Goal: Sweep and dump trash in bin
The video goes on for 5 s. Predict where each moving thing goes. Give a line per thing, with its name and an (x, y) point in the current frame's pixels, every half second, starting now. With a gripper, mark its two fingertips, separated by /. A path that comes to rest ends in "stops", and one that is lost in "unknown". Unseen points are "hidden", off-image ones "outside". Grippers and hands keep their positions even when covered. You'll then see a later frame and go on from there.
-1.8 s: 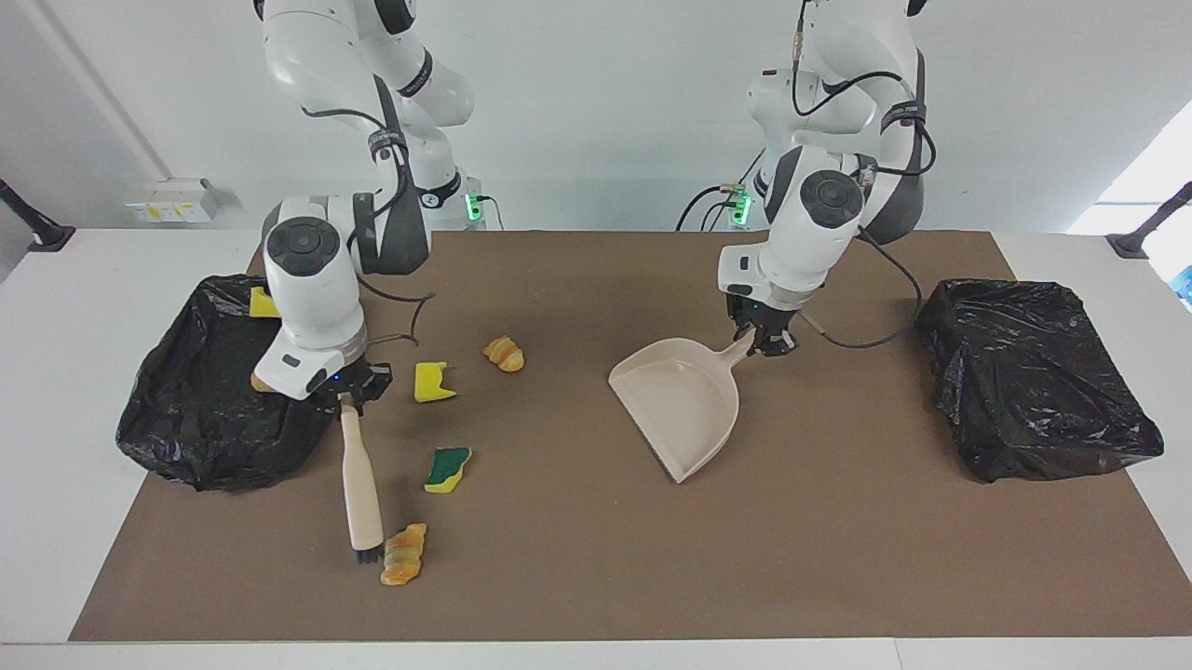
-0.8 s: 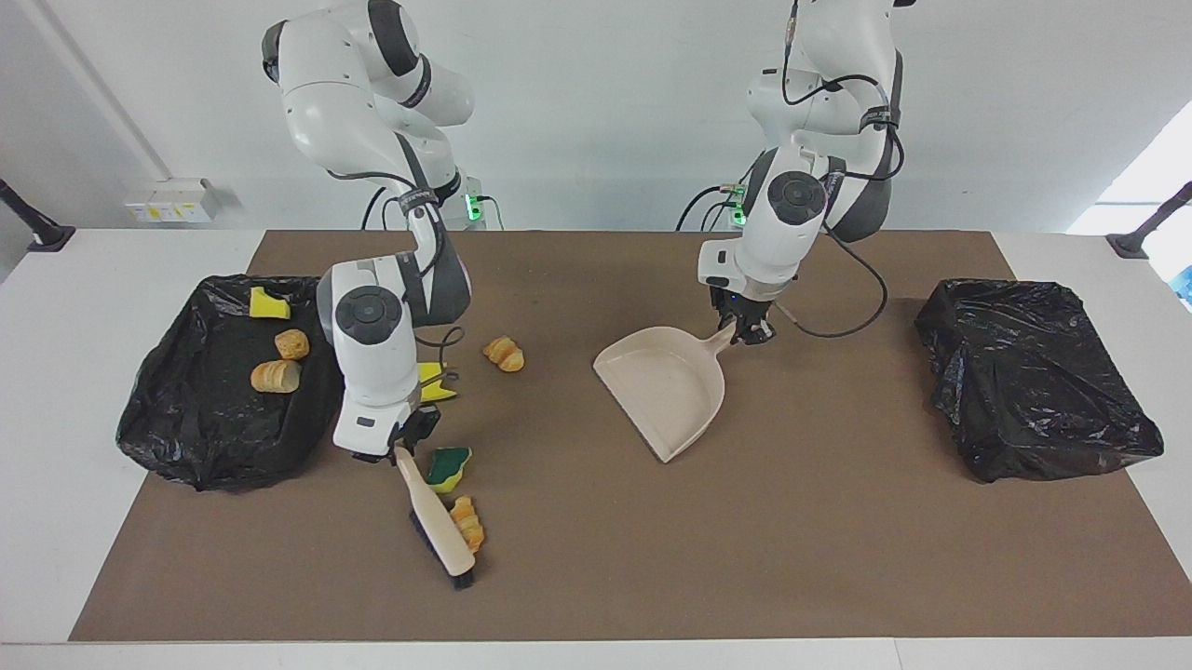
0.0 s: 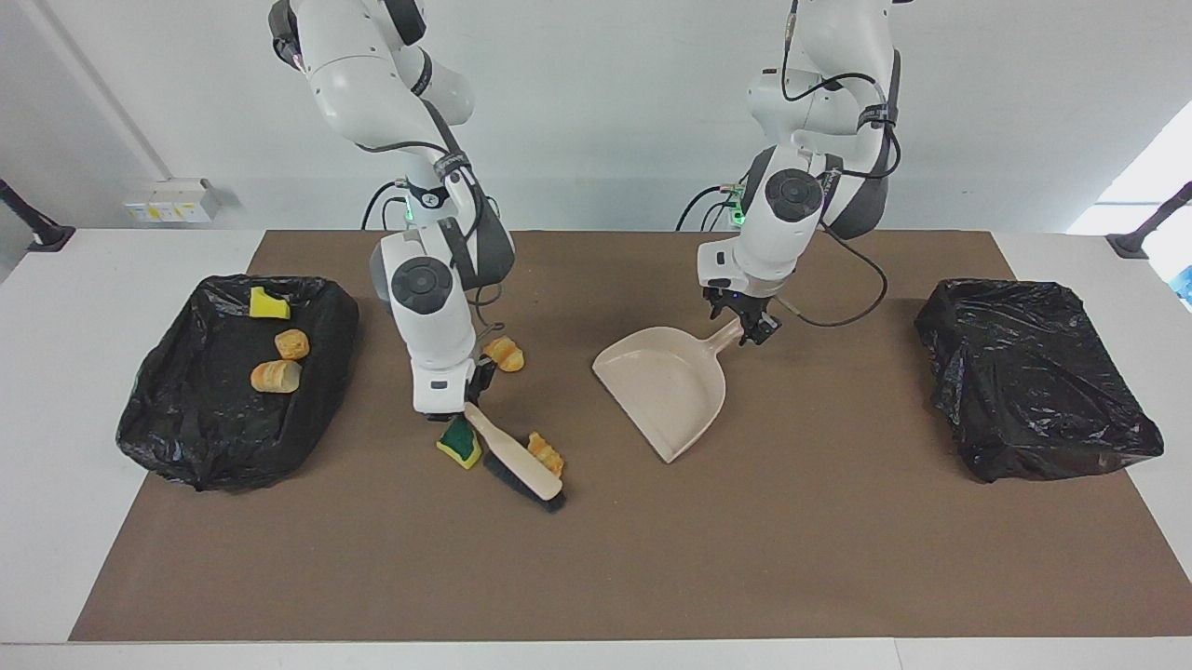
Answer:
beige hand brush: (510, 456) (559, 393) (456, 402) (399, 411) (427, 402) (464, 395) (535, 375) (596, 350) (565, 342) (486, 346) (460, 345)
beige dustpan: (667, 387) (667, 387) (663, 372) (658, 359) stops
long croissant piece: (544, 454) (590, 395) (590, 398) (590, 398) (590, 398) (590, 398) (614, 382) (642, 371) stops
yellow sponge piece: hidden (432, 381) (432, 381) (432, 381) (452, 379) (472, 372) (480, 369) stops
green and yellow sponge piece: (458, 441) (458, 441) (458, 441) (458, 441) (473, 441) (503, 439) (568, 399) (623, 368) (627, 373) stops
robot's right gripper: (497, 388)/(507, 378) (501, 354)/(511, 345) (410, 357)/(423, 348) (372, 349)/(387, 344) (410, 341)/(425, 340) (470, 337)/(484, 333) (529, 321)/(542, 316) (585, 297)/(597, 291) (503, 285)/(517, 281) (442, 290)/(456, 290) (463, 288)/(476, 289)

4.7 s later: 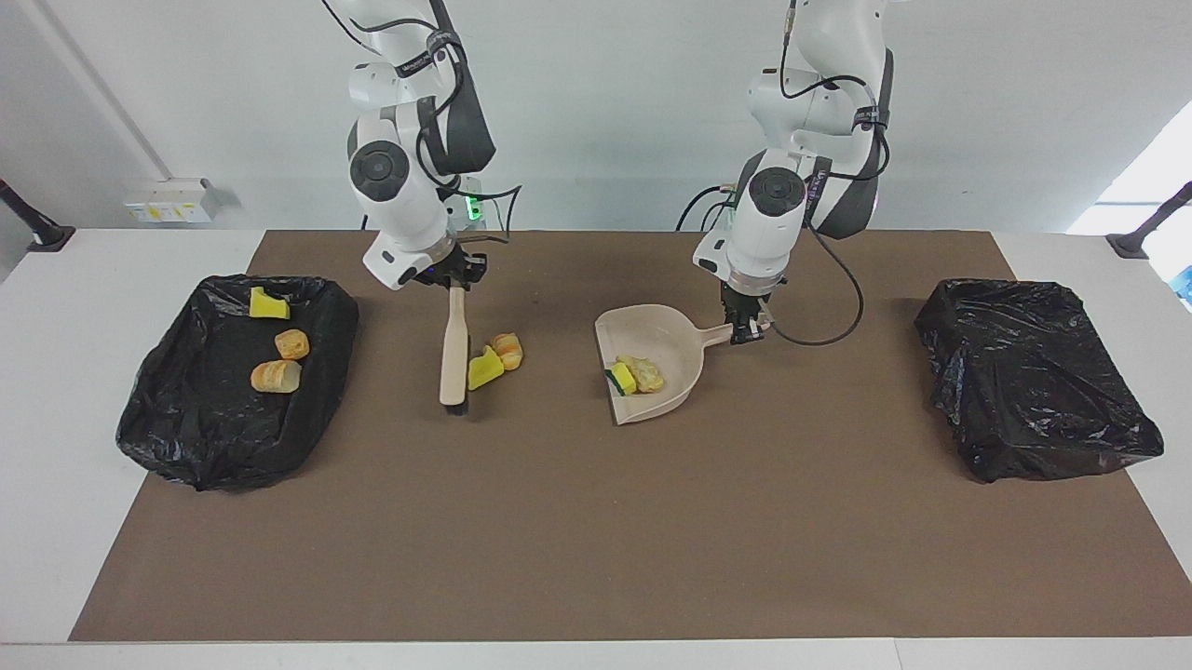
beige hand brush: (454, 348) (464, 342) (515, 341) (546, 347) (613, 353) (590, 350) (566, 354) (550, 371) (580, 365) (619, 348) (571, 348)
beige dustpan: (656, 359) (656, 359) (656, 359) (656, 361) (660, 364) (678, 372) (689, 376) (684, 370) (682, 369) (682, 369) (692, 373)
long croissant piece: (644, 374) (644, 374) (644, 374) (647, 376) (662, 379) (682, 385) (696, 387) (691, 381) (692, 376) (702, 368) (712, 376)
small croissant piece: (505, 350) (510, 348) (545, 337) (569, 338) (613, 338) (629, 348) (640, 353) (638, 347) (639, 345) (648, 344) (656, 351)
yellow sponge piece: (482, 369) (490, 369) (538, 356) (566, 363) (619, 380) (611, 396) (605, 408) (606, 408) (626, 397) (672, 372) (676, 382)
green and yellow sponge piece: (620, 378) (620, 378) (620, 378) (624, 380) (641, 386) (659, 404) (671, 414) (666, 407) (670, 405) (688, 404) (703, 409)
robot's left gripper: (730, 330)/(736, 343) (730, 330)/(736, 344) (730, 330)/(736, 344) (730, 331)/(736, 344) (732, 331)/(739, 345) (761, 336)/(770, 349) (761, 332)/(770, 345) (753, 327)/(762, 339) (750, 325)/(758, 338) (750, 325)/(759, 338) (766, 329)/(776, 341)
robot's right gripper: (435, 290)/(448, 290) (487, 285)/(499, 286) (535, 293)/(547, 295) (608, 302)/(620, 302) (614, 286)/(627, 285) (576, 285)/(589, 279) (530, 305)/(543, 300) (527, 321)/(540, 316) (589, 305)/(601, 300) (572, 306)/(584, 300) (521, 295)/(534, 289)

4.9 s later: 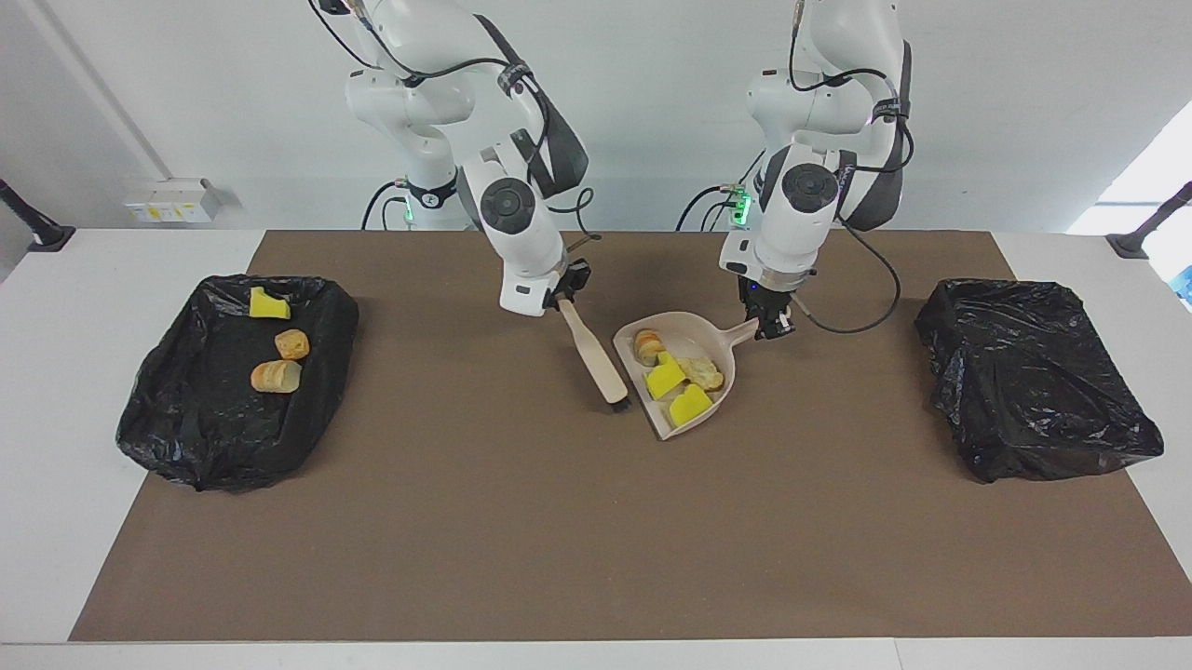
beige hand brush: (592, 354) (564, 327) (601, 295) (626, 280) (632, 277) stops
beige dustpan: (682, 369) (740, 363) (833, 325) (927, 295) (1025, 290) (1115, 309) (1128, 331) (1127, 340) (1137, 336) stops
long croissant piece: (700, 372) (762, 365) (854, 328) (949, 299) (1054, 290) (1154, 306) (1145, 330) (1064, 348) (1024, 346) stops
small croissant piece: (648, 346) (699, 340) (787, 302) (880, 273) (972, 269) (1056, 294) (1063, 316) (1014, 335) (978, 343) stops
yellow sponge piece: (665, 376) (726, 372) (820, 334) (916, 304) (1016, 298) (1105, 321) (1093, 351) (1048, 384) (1040, 393) stops
green and yellow sponge piece: (689, 404) (757, 402) (852, 368) (949, 337) (1059, 328) (1160, 347) (1154, 372) (1127, 380) (1127, 375) (1121, 374) (1094, 381)
robot's left gripper: (757, 328)/(766, 340) (804, 313)/(815, 326) (912, 274)/(923, 288) (997, 250)/(1010, 264) (1104, 224)/(1121, 237) outside outside outside outside outside outside
robot's right gripper: (528, 301)/(541, 295) (536, 274)/(550, 270) (587, 241)/(600, 240) (616, 233)/(628, 233) (617, 235)/(638, 235) (595, 232)/(642, 232) (544, 254)/(597, 248) (466, 274)/(524, 263) (389, 284)/(453, 274) (293, 275)/(362, 274) (271, 237)/(338, 238)

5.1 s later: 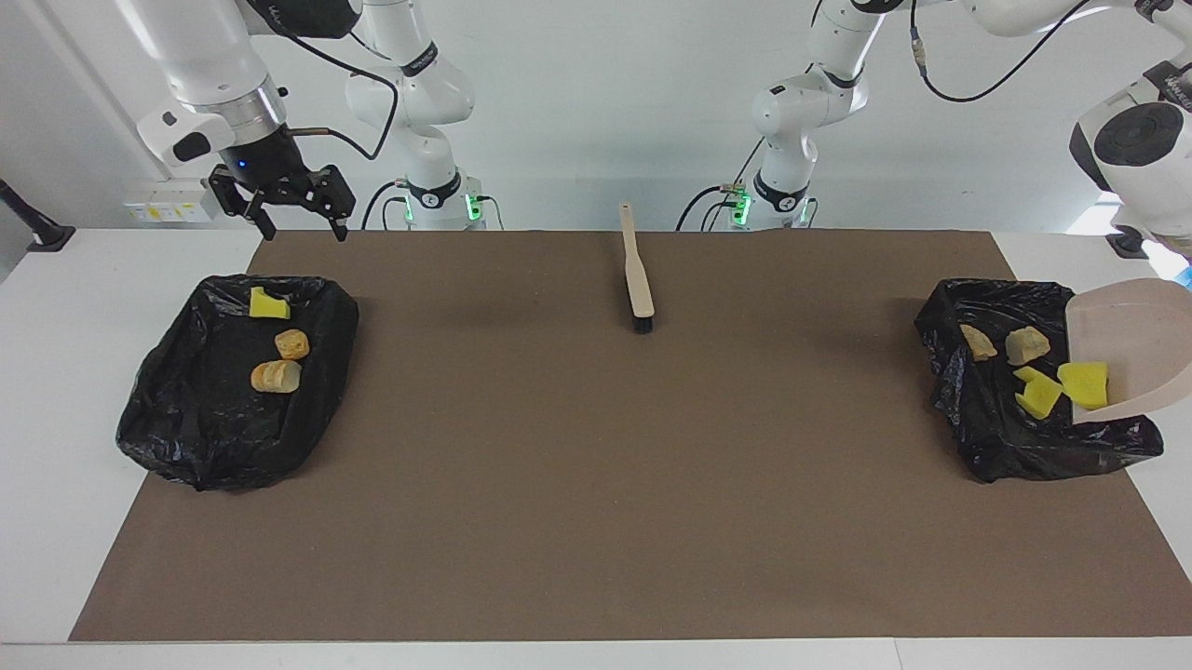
beige dustpan: (1142, 344) (1149, 332) (1138, 319) (1138, 283) (1064, 294) (974, 324) (847, 363) (743, 404) (688, 435) (660, 441) (642, 438)
green and yellow sponge piece: (1084, 383) (1075, 380) (1059, 384) (1082, 398) (1084, 419) stops
robot's left gripper: outside outside outside outside outside (1063, 242)/(1083, 253) (874, 276)/(893, 283) (742, 324)/(761, 327) (665, 362)/(683, 364) (646, 359)/(663, 362) (638, 360)/(654, 362)

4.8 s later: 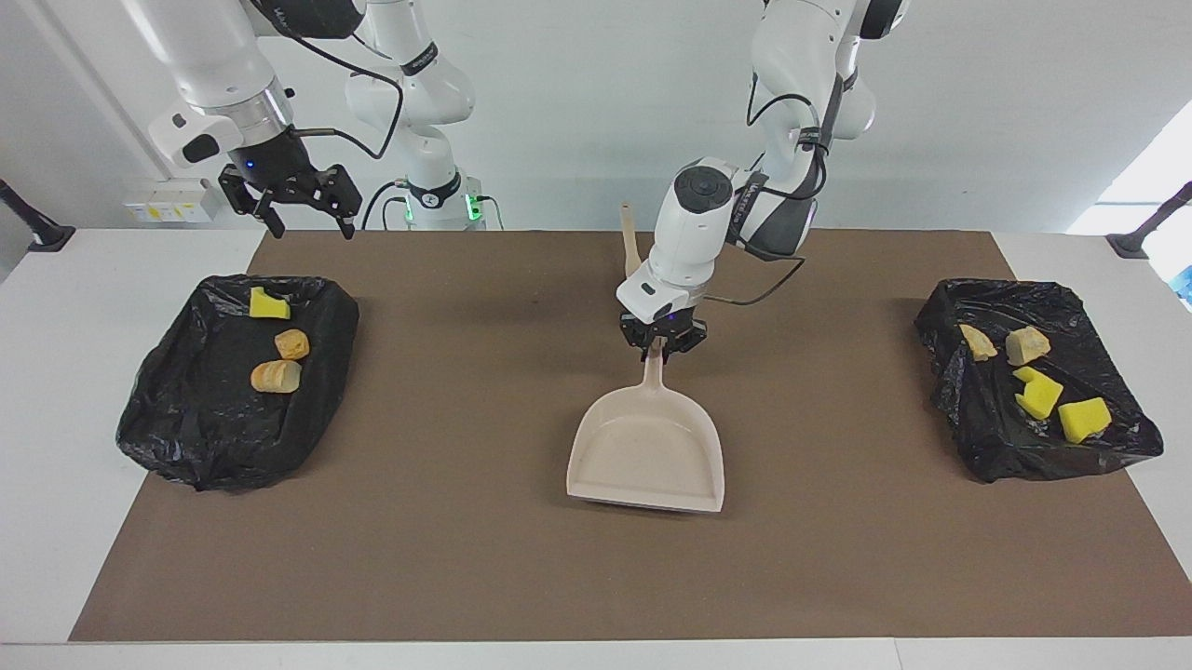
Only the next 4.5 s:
robot's left gripper: (639, 359)/(656, 361) (635, 361)/(651, 363) (628, 363)/(671, 363) (686, 358)/(737, 353) (770, 323)/(824, 321) (835, 319)/(889, 318) (890, 293)/(948, 296) (934, 238)/(1002, 239) (921, 230)/(989, 230) (928, 223)/(995, 223)

